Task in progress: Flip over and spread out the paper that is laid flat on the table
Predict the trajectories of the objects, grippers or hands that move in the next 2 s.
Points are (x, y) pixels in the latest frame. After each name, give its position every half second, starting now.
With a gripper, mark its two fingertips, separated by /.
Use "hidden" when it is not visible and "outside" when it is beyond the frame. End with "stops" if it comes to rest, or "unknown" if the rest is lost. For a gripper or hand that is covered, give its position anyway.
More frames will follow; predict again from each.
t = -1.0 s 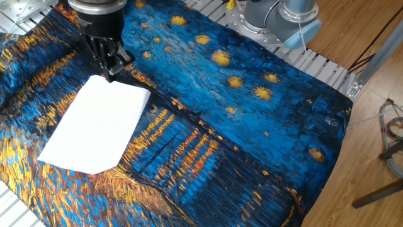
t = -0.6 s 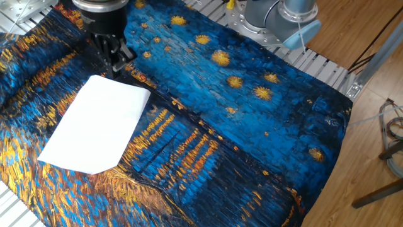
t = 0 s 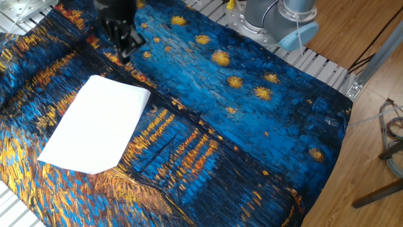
gripper: (124, 60)/(124, 59) (137, 50)/(137, 49) (143, 50)/(143, 50) (146, 51)/(146, 51) (147, 52)/(146, 51)

